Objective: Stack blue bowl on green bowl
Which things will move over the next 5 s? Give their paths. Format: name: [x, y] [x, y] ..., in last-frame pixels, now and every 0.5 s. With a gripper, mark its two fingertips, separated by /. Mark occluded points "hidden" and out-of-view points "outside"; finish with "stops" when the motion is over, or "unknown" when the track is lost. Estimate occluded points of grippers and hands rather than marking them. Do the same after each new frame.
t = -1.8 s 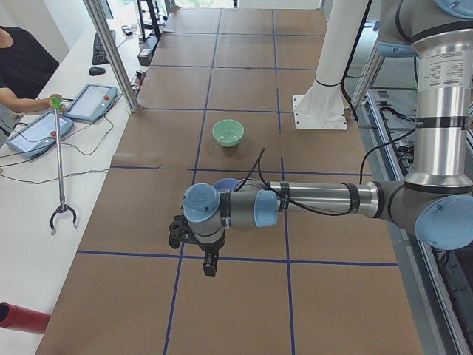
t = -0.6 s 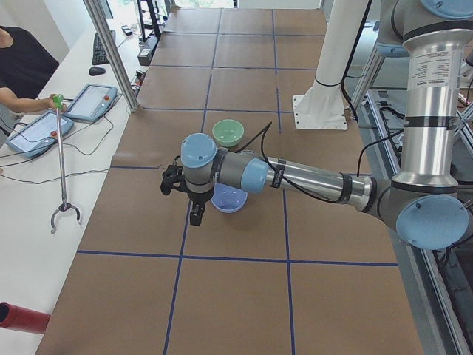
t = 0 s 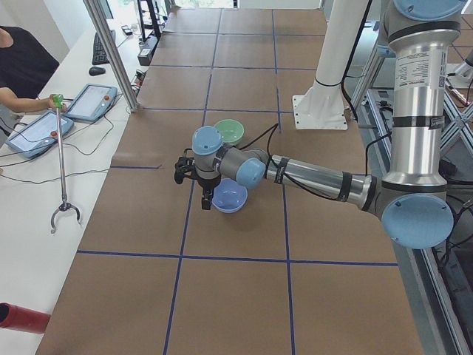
blue bowl: [229, 196] [229, 196] [229, 196] [232, 190] [234, 185] [236, 180] [235, 156] [233, 133] [232, 126] [230, 123] [229, 121]
robot gripper: [205, 209]/[207, 203] [215, 216]/[216, 207] [225, 223]/[226, 211] [228, 217]/[229, 207] [231, 210]/[232, 203] [234, 204]/[235, 199] [234, 176]/[235, 172] [234, 150]/[235, 147] [233, 141]/[234, 138] [232, 138]/[233, 135] [231, 135]/[231, 132]

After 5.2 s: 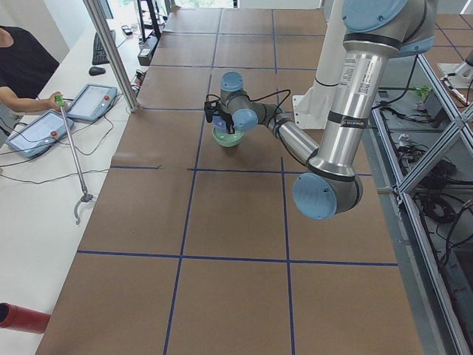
blue bowl: [228, 121] [228, 124] [228, 128] stops
robot gripper: [231, 134]/[231, 131] [230, 136]/[230, 133] [228, 138]/[228, 133] [220, 143]/[222, 136] [191, 163]/[196, 155] [172, 188]/[180, 179] [186, 226]/[191, 218] [199, 264]/[202, 257] [205, 277]/[207, 271] [208, 281]/[210, 274] [209, 281]/[210, 274]

